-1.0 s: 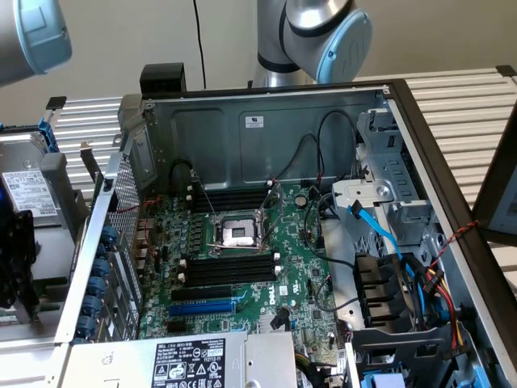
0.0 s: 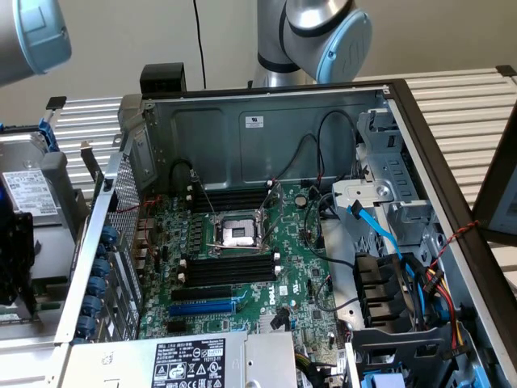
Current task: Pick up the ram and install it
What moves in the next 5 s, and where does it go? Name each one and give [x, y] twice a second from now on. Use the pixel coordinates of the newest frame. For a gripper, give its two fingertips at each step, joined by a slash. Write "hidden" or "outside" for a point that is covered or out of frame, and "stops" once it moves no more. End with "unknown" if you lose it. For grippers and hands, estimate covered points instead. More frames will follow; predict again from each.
green RAM stick: [11, 314] [10, 312] [9, 309] [8, 307] [6, 304] [5, 296] [3, 287] [2, 279] [1, 266] [0, 252] [0, 243]
black two-finger gripper: [31, 317]/[33, 312] [29, 315]/[32, 310] [27, 312]/[30, 308] [25, 310]/[28, 305] [23, 308]/[27, 303] [19, 298]/[22, 293] [14, 288]/[18, 284] [10, 278]/[13, 274] outside outside outside

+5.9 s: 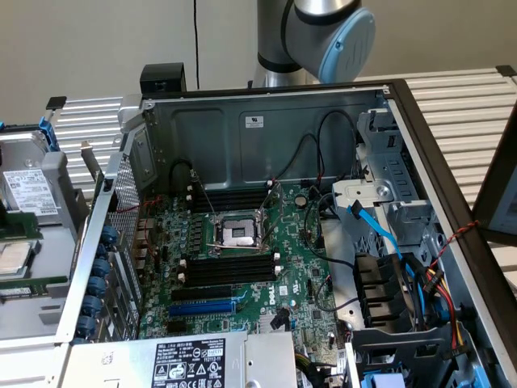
green RAM stick: [0, 227] [0, 221] [0, 200] [0, 183] [2, 173] [6, 170] [16, 169] [29, 167] [41, 166] [53, 164] [74, 162]
black two-finger gripper: [1, 226]/[3, 221] [10, 222]/[12, 218] [12, 203]/[14, 199] [13, 184]/[15, 180] [15, 175]/[17, 171] [20, 173]/[22, 169] [32, 171]/[34, 167] [45, 169]/[47, 165] [58, 168]/[60, 164] [71, 167]/[74, 162] [93, 165]/[95, 161]

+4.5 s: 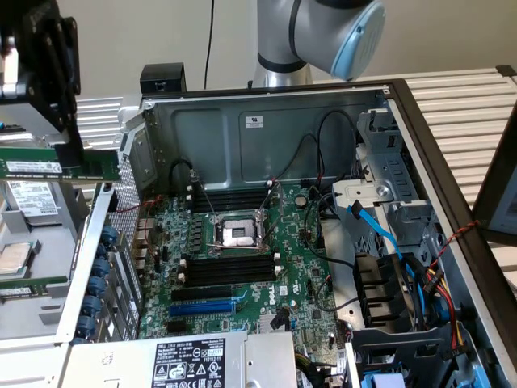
green RAM stick: [53, 164] [74, 162] [95, 160] [116, 158] [137, 156] [157, 154] [176, 152] [187, 149] [195, 147] [203, 145] [209, 145]
black two-finger gripper: [71, 167]/[74, 162] [93, 165]/[95, 161] [114, 163]/[116, 159] [136, 161]/[138, 157] [157, 159]/[159, 155] [177, 156]/[178, 152] [196, 154]/[197, 150] [207, 152]/[208, 148] [215, 150]/[216, 145] [224, 147]/[224, 143] [230, 147]/[230, 143]

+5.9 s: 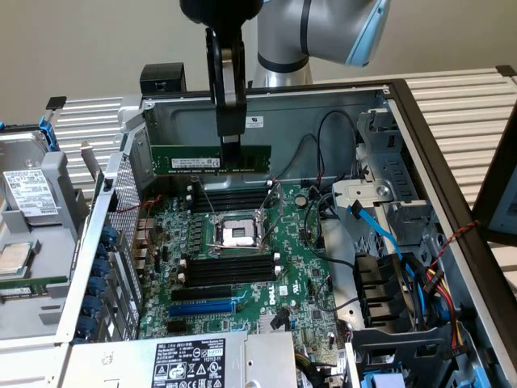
green RAM stick: [212, 160] [212, 167] [213, 174] [214, 180] [216, 185] [218, 189] [219, 192] [221, 196] [222, 199] [222, 203] [223, 206]
black two-finger gripper: [231, 162]/[231, 158] [232, 169]/[232, 165] [233, 175]/[233, 171] [234, 181]/[234, 177] [235, 186]/[235, 182] [236, 190]/[236, 186] [237, 193]/[237, 189] [238, 196]/[238, 192] [239, 200]/[239, 196] [239, 204]/[239, 200] [239, 208]/[239, 204]

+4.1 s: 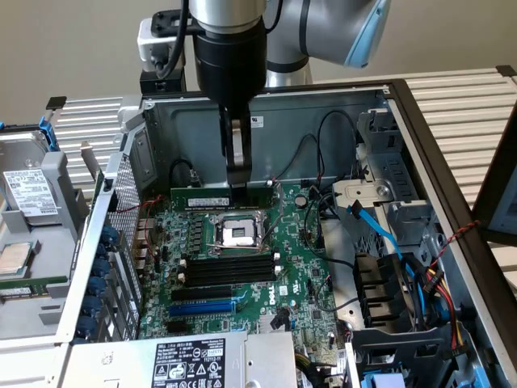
green RAM stick: [222, 200] [223, 203] [223, 207] [224, 211] [225, 216] [225, 220] [226, 224] [226, 230] [226, 235] [227, 238] [228, 241]
black two-finger gripper: [239, 200]/[239, 196] [239, 205]/[239, 200] [239, 209]/[239, 204] [239, 213]/[239, 209] [239, 217]/[239, 213] [239, 221]/[239, 217] [240, 225]/[240, 221] [239, 230]/[239, 226] [238, 235]/[238, 231] [239, 238]/[239, 234] [240, 241]/[240, 237]

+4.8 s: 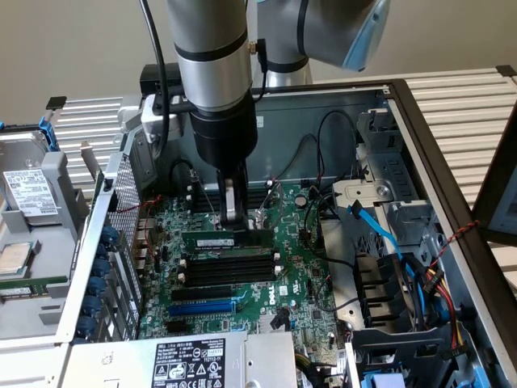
green RAM stick: [228, 240] [228, 243] [228, 246] [228, 249] [229, 253] [228, 255] [228, 256] [228, 258] stops
black two-finger gripper: [240, 240]/[240, 236] [240, 243]/[240, 239] [240, 246]/[240, 242] [240, 249]/[240, 245] [240, 253]/[240, 249] [240, 255]/[240, 251] [240, 256]/[240, 252] [240, 257]/[240, 253] stops

